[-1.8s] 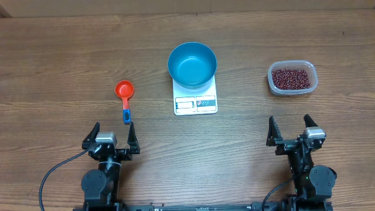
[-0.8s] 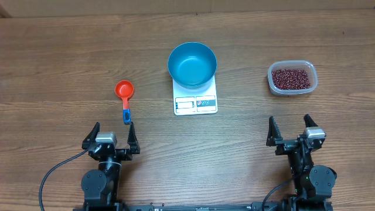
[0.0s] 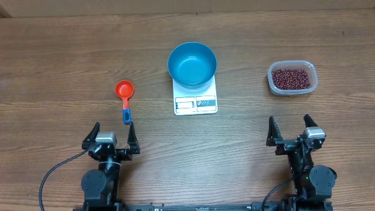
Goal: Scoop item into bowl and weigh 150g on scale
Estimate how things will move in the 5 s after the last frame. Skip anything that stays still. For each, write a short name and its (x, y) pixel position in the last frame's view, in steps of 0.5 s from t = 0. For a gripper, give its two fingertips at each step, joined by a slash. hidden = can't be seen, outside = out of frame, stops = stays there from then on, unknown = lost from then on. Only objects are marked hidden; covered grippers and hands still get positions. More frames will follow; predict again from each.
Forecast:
robot's left gripper: (100, 124)/(131, 123) (100, 124)/(131, 123) (100, 124)/(131, 123) (100, 124)/(131, 123) (102, 125)/(133, 124) (100, 123)/(132, 122) (103, 108)/(134, 108) (102, 94)/(134, 93) (92, 85)/(122, 82) (90, 92)/(117, 91) (92, 91)/(119, 90)

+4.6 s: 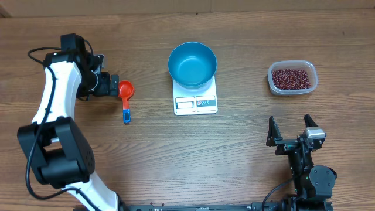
red measuring scoop with blue handle tip: (125, 98) (125, 98) (125, 98) (125, 98) (125, 98) (125, 98) (125, 98) (125, 98) (126, 98) (126, 93) (126, 83)
robot's left gripper: (91, 93)/(118, 92) (92, 92)/(118, 91) (97, 86)/(123, 88) (99, 91)/(124, 93) (101, 90)/(126, 91) (101, 89)/(126, 90) (101, 89)/(126, 90) (110, 90)/(118, 90) (116, 91)/(116, 91) (115, 88)/(116, 88) (112, 81)/(112, 81)

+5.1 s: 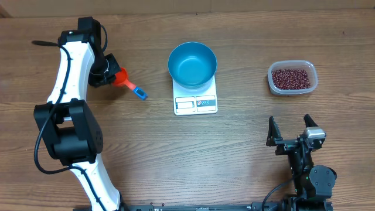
red measuring scoop with blue handle tip: (126, 81) (126, 74) (138, 74) (158, 78) (159, 78) (159, 77) (168, 81) (165, 86) (164, 86) stops
robot's left gripper: (112, 82)/(112, 81) (106, 66)/(106, 66) (122, 80)/(122, 79) (139, 82)/(139, 82) (141, 82)/(141, 82) (140, 82)/(141, 82) (148, 88)/(148, 88) (146, 93)/(146, 93) (145, 95)/(145, 95) (144, 97)/(144, 97) (144, 98)/(144, 98)
robot's right gripper: (273, 118)/(305, 116) (273, 118)/(305, 116) (273, 118)/(305, 116) (273, 118)/(305, 116) (273, 118)/(304, 116) (273, 118)/(305, 116) (273, 118)/(304, 116) (273, 118)/(304, 116) (258, 125)/(284, 117) (263, 126)/(287, 117) (261, 105)/(284, 102)

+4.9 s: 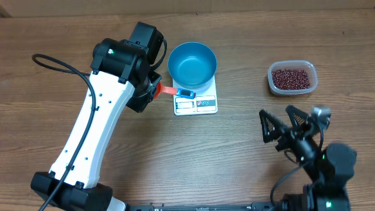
red measuring scoop with blue handle tip: (163, 88) (164, 87) (166, 85) (172, 83) (185, 82) (201, 81) (212, 82) (216, 84) (218, 87) (220, 87) (222, 92)
robot's left gripper: (144, 98)/(144, 98) (144, 98)/(144, 98) (146, 98)/(146, 97) (150, 92)/(150, 91) (162, 91)/(162, 91) (187, 93)/(188, 92) (193, 90)/(193, 90) (199, 94)/(199, 93) (202, 96)/(202, 96) (202, 96)/(203, 95) (193, 112)/(211, 81)
robot's right gripper: (263, 112)/(287, 108) (250, 89)/(265, 87) (249, 82)/(254, 95) (241, 84)/(246, 97) (227, 87)/(233, 96) (228, 81)/(230, 91) (229, 80)/(230, 90) (229, 81)/(229, 88) (229, 84)/(229, 86) (229, 85)/(229, 85) (229, 92)/(229, 92)

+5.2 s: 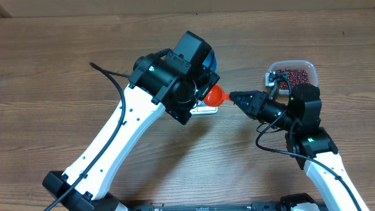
red measuring scoop with blue handle tip: (224, 97) (242, 107) (268, 114) (276, 114) stops
robot's left gripper: (191, 112)/(211, 84) (173, 100)/(206, 91) (169, 92)/(200, 93) (181, 89)/(190, 93) (191, 83)/(191, 83) (194, 98)/(194, 98) (195, 106)/(195, 106) (201, 107)/(201, 107) (201, 103)/(201, 103) stops
robot's right gripper: (232, 95)/(232, 95) (247, 107)/(247, 107) (272, 113)/(272, 113) (280, 112)/(280, 112) stops

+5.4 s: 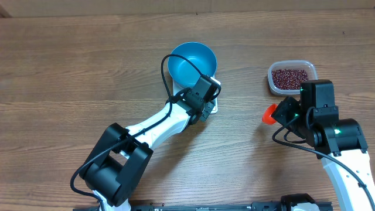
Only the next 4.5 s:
robot's left gripper: (200, 101)/(200, 101) (199, 101)/(199, 101) (200, 102)/(200, 102) (200, 101)/(200, 101) (200, 101)/(200, 101) (200, 101)/(200, 101) (195, 104)/(195, 104) (171, 98)/(198, 112) (153, 101)/(182, 114) (150, 106)/(180, 119)

